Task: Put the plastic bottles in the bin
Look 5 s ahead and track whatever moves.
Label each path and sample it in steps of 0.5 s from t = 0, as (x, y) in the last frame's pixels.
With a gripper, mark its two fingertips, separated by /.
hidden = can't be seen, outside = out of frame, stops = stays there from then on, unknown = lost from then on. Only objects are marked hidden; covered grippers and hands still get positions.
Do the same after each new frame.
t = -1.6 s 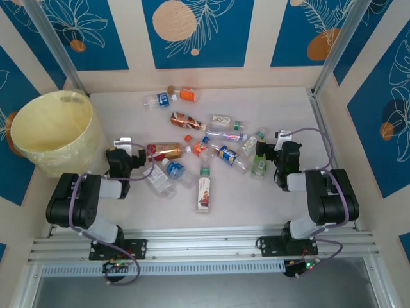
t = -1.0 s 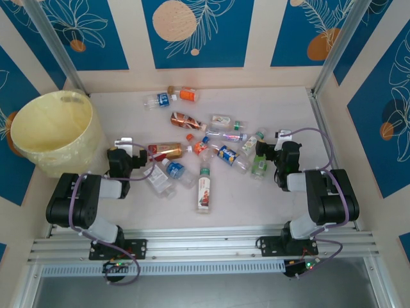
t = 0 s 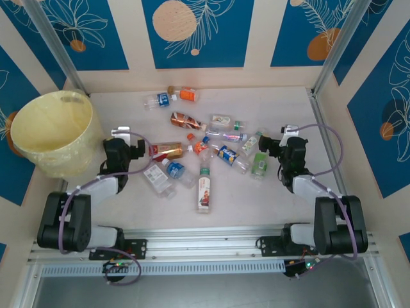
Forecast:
green-label bottle: (260, 162) (260, 162) (259, 162) (263, 163) (264, 161) (253, 153) (210, 150) (194, 148) (192, 148) (190, 148) (171, 137)
robot's left gripper: (115, 139)/(139, 139) (109, 150)/(130, 140) (114, 158)/(133, 145) (116, 159)/(135, 146) (121, 154)/(139, 142) (155, 141)/(172, 136) (192, 134)/(207, 133) (181, 135)/(197, 131) (180, 127)/(185, 126) (183, 128)/(187, 127) (166, 120)/(172, 118)
robot's right gripper: (265, 136)/(287, 138) (268, 150)/(287, 161) (254, 164)/(273, 173) (256, 167)/(272, 174) (261, 169)/(272, 174) (252, 157)/(264, 160) (208, 159)/(216, 156) (196, 159)/(205, 154) (195, 162)/(204, 156) (194, 162)/(202, 156) (202, 149)/(220, 139)

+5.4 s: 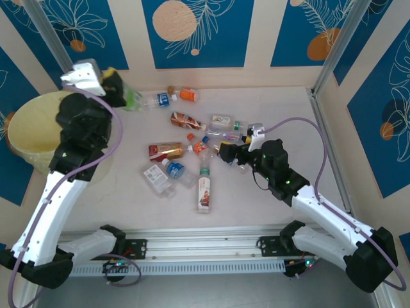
green-label bottle: (127, 96) (61, 96) (59, 116) hidden hidden hidden hidden hidden hidden hidden hidden
robot's left gripper: (103, 72)/(112, 70) (24, 78)/(34, 73) (43, 120)/(48, 114) (57, 136)/(62, 127) (50, 139)/(61, 120) (55, 109)/(76, 90) (119, 98)/(139, 89) (145, 119)/(162, 113) (142, 118)/(160, 112) (144, 122)/(162, 116) (148, 125)/(165, 119)
robot's right gripper: (222, 142)/(242, 137) (222, 142)/(242, 138) (224, 142)/(244, 140) (224, 142)/(245, 140) (224, 142)/(245, 141) (229, 143)/(250, 144) (232, 154)/(253, 154) (240, 143)/(260, 151) (243, 146)/(259, 153) (246, 147)/(259, 152) (254, 146)/(265, 151)

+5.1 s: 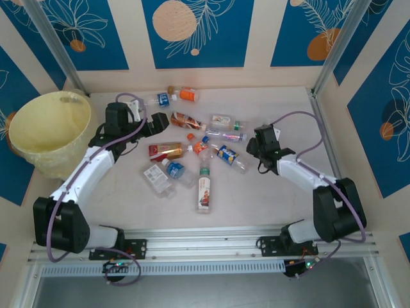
clear bottle with green neck band: (259, 139) (236, 128) (206, 128) (190, 129) (187, 130) (180, 133) (169, 133) (131, 118) (95, 104) hidden hidden
robot's left gripper: (150, 126)/(167, 119) (167, 128)/(182, 124) (187, 121)/(199, 118) (185, 114)/(193, 113) (185, 114)/(191, 113) (178, 116)/(185, 115) (159, 113)/(167, 111) (121, 98)/(131, 95) (48, 87)/(58, 79) (21, 117)/(27, 106) (37, 143)/(42, 133)
robot's right gripper: (253, 145)/(264, 149) (228, 137)/(239, 136) (200, 141)/(208, 137) (186, 143)/(192, 139) (185, 144)/(191, 140) (192, 145)/(206, 135) (212, 136)/(231, 132) (218, 134)/(238, 130) (219, 133)/(238, 129) (217, 136)/(236, 132) (214, 136)/(233, 132)

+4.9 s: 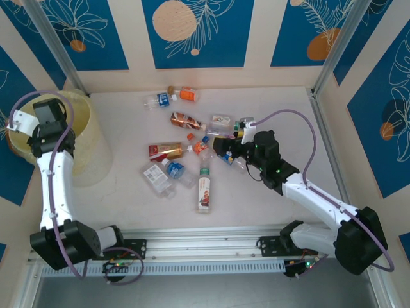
robot's left gripper: (34, 138)/(40, 128) (35, 148)/(39, 136) (37, 149)/(44, 130) (38, 129)/(52, 103) (97, 107)/(120, 90) (126, 144)/(151, 135) (145, 189)/(167, 180) (151, 187)/(172, 177) (147, 192)/(163, 185) (143, 179)/(163, 178) (146, 170)/(155, 170)
robot's right gripper: (215, 137)/(234, 133) (212, 137)/(231, 133) (212, 138)/(231, 134) (212, 138)/(231, 134) (222, 133)/(242, 134) (230, 136)/(249, 138) (231, 135)/(250, 138) (230, 136)/(249, 139) (229, 138)/(247, 140) stops

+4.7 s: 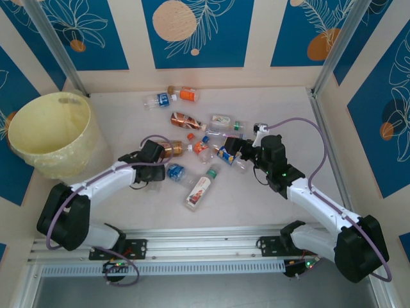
robot's left gripper: (147, 174)/(159, 173) (143, 158)/(152, 157) (107, 108)/(119, 105) (55, 102)/(66, 94) (58, 120)/(63, 110) (68, 139)/(70, 129) (62, 139)/(69, 114) (66, 124)/(80, 100) (108, 105)/(130, 91) (130, 115)/(152, 109) (132, 121)/(153, 116)
robot's right gripper: (228, 138)/(247, 140) (227, 140)/(245, 142) (225, 138)/(244, 140) (225, 138)/(243, 139) (226, 137)/(244, 139) (225, 138)/(244, 139) (223, 139)/(242, 141) (223, 139)/(241, 140) (224, 146)/(244, 146) (227, 159)/(246, 152) (230, 166)/(244, 157)

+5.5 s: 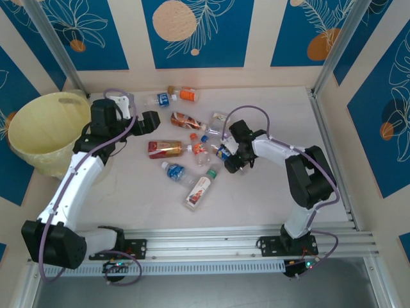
blue-capped Pepsi bottle: (225, 155) (215, 137) (194, 141) (185, 146) (174, 138) (153, 122) (96, 102) hidden hidden hidden hidden
robot's left gripper: (137, 120)/(157, 117) (161, 128)/(173, 123) (172, 124)/(180, 121) (172, 124)/(176, 122) (169, 124)/(174, 122) (132, 99)/(139, 98) (72, 83)/(83, 80) (25, 80)/(36, 74) (30, 109)/(39, 103) (52, 125)/(77, 110) (62, 111)/(87, 95)
robot's right gripper: (231, 168)/(240, 160) (218, 155)/(226, 148) (195, 162)/(201, 156) (188, 165)/(194, 159) (188, 165)/(196, 153) (227, 136)/(246, 132) (236, 134)/(256, 134) (234, 137)/(253, 138) (233, 138)/(253, 139) (228, 139)/(248, 140) (228, 139)/(247, 140)

